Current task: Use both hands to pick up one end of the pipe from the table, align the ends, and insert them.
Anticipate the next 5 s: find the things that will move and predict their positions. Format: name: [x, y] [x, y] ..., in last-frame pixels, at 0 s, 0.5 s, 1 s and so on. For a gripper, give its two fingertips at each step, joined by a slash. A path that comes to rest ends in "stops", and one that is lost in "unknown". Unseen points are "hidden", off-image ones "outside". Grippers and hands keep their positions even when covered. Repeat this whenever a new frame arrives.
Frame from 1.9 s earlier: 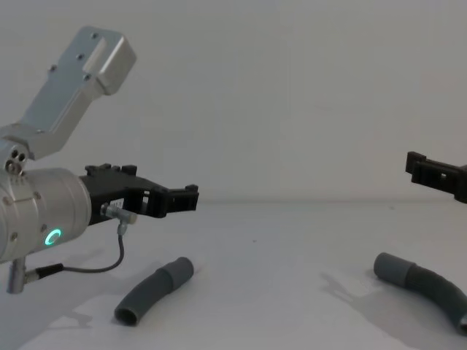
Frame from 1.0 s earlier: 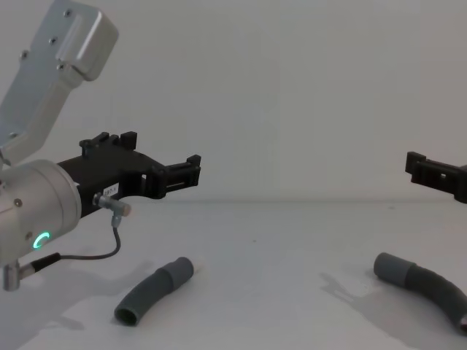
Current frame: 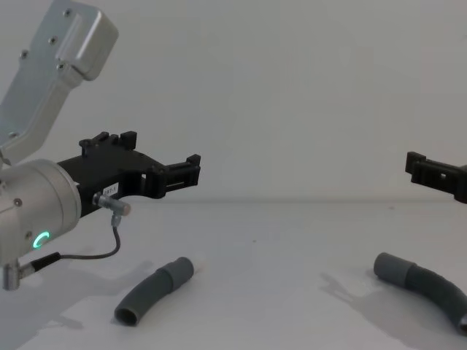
robot's left gripper: [131, 136]/[192, 160] [131, 137]/[192, 161] [127, 161]/[186, 185] [121, 199]/[174, 225] [130, 222]/[181, 248] [136, 237]/[185, 263] [142, 247]/[190, 273] [144, 254]/[191, 281] [152, 261]/[188, 281] [160, 267]/[177, 276] [160, 267]/[177, 277]

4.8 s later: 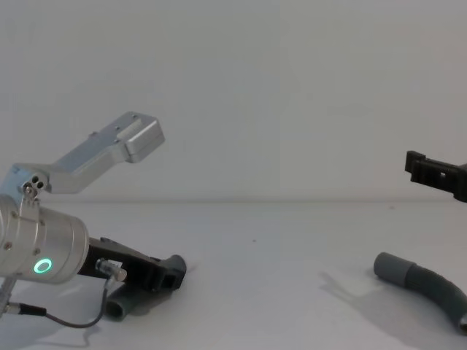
robot's right gripper: [413, 167]/outside [391, 167]/[453, 148] [389, 193]/[445, 169] [405, 221]/[459, 195] [407, 248]/[459, 223] [404, 269]/[453, 244] [398, 283]/[446, 258] [393, 294]/[439, 268] [394, 303]/[439, 274] [397, 305]/[436, 279] [407, 299]/[427, 286]

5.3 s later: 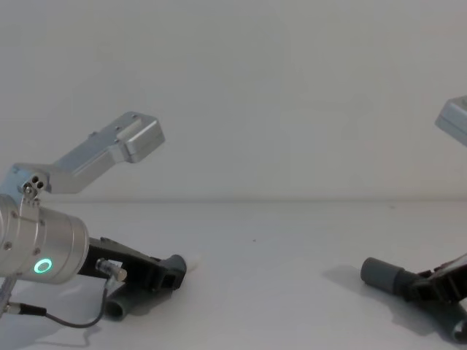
gray hose with white connector: [149, 283] [149, 283] [155, 252] [169, 198] [183, 178] [188, 175] [190, 174] [189, 177] [190, 179] [196, 178] [201, 177]
gray corrugated hose with socket: [420, 292] [420, 292] [408, 265] [387, 210] [371, 183] [363, 181] [375, 195] [389, 207] [394, 210] [392, 208] [387, 205]
robot's left gripper: [160, 267]/[177, 277] [160, 267]/[177, 277] [168, 233]/[184, 243] [186, 180]/[200, 192] [204, 164]/[216, 177] [213, 162]/[221, 178] [218, 162]/[223, 179] [219, 165]/[222, 184] [221, 167]/[223, 187] [228, 167]/[229, 187] [234, 166]/[235, 186]
robot's right gripper: [412, 296]/[424, 288] [412, 296]/[424, 288] [395, 266]/[407, 258] [373, 212]/[384, 203] [355, 186]/[363, 176] [346, 187]/[350, 174] [358, 203]/[357, 187] [372, 216]/[371, 200] [377, 217]/[376, 202] [374, 215]/[373, 200] [369, 213]/[369, 198]

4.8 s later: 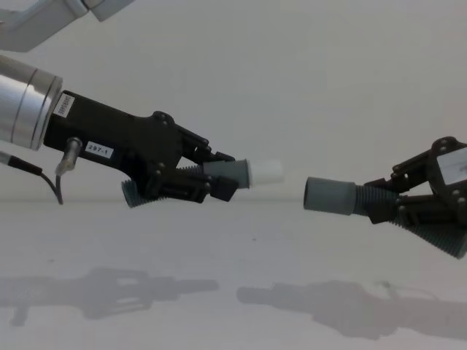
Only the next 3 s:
gray hose with white connector: [200, 177] [204, 176] [204, 177] [209, 178] [214, 179] [221, 183] [231, 190]
gray corrugated hose with socket: [388, 206] [385, 204] [379, 198] [376, 193] [373, 189] stops
robot's left gripper: [232, 166]/[233, 186] [235, 166]/[237, 186] [236, 166]/[238, 186] [236, 167]/[239, 186] [239, 169]/[241, 188] [254, 169]/[257, 189] [263, 179]/[265, 199]
robot's right gripper: [371, 214]/[370, 199] [367, 212]/[367, 197] [359, 204]/[359, 190] [353, 198]/[354, 184] [352, 194]/[352, 179] stops

